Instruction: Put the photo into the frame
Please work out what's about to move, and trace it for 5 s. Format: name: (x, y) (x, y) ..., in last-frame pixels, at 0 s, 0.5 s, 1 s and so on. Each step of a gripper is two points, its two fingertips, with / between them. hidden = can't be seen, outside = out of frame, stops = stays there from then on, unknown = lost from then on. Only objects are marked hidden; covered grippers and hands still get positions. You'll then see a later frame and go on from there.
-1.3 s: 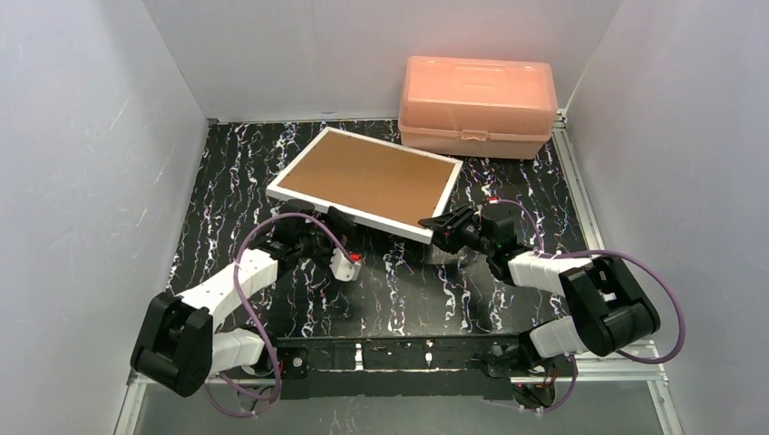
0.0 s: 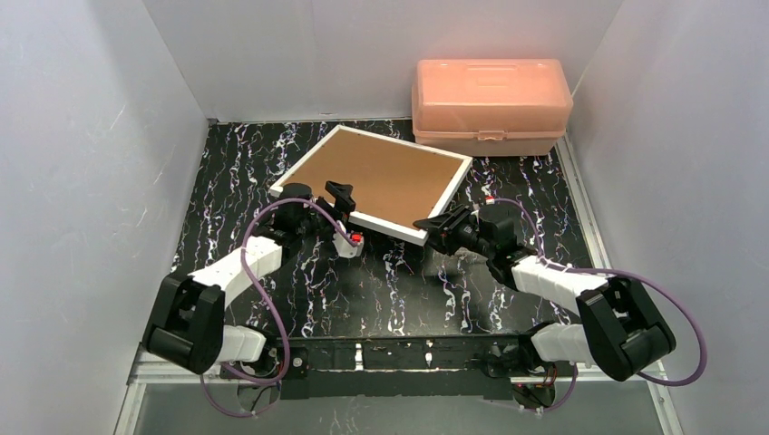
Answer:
white picture frame with photo: (376, 178) (367, 179) (361, 185) (359, 196) (355, 203) (351, 208) (355, 188) (373, 150) (373, 143) (365, 189) (366, 220)
robot's left gripper: (350, 189)/(344, 217) (345, 196)/(344, 204) (334, 195)/(333, 203) (336, 202)/(334, 209) (333, 198)/(332, 206) (330, 197)/(329, 206) (323, 142)/(331, 185) (266, 103)/(297, 135) (261, 131)/(292, 154) (255, 145)/(286, 164) (256, 179)/(285, 194)
robot's right gripper: (416, 222)/(418, 232) (415, 221)/(416, 231) (403, 207)/(427, 217) (396, 228)/(416, 196) (383, 255)/(392, 215) (386, 228)/(389, 216) (375, 208)/(380, 195) (409, 151)/(418, 145) (395, 136)/(404, 135) (403, 206)/(412, 208) (423, 253)/(431, 255)

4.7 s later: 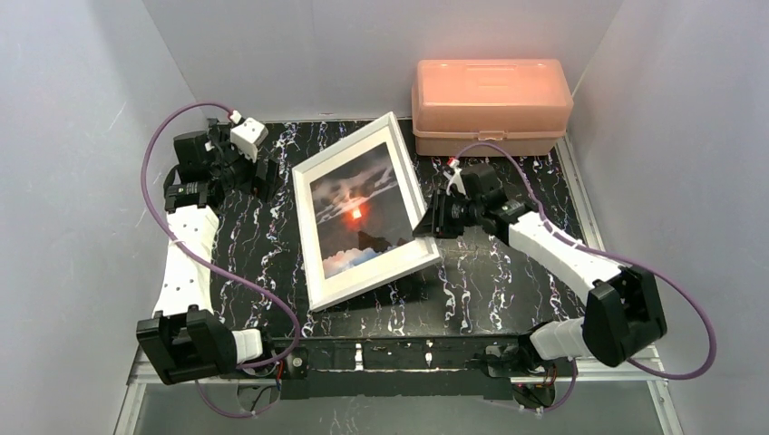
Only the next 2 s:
white picture frame with photo: (363, 211) (369, 227) (374, 235) stops
robot's left gripper: (254, 162)/(284, 179) (258, 189)/(285, 202) (261, 193)/(289, 202) (271, 218)/(296, 209) (273, 225)/(299, 222)
robot's right gripper: (414, 232)/(422, 234) (425, 258)/(433, 260) (430, 251)/(457, 255) (491, 205)/(524, 217) (526, 212)/(557, 227)

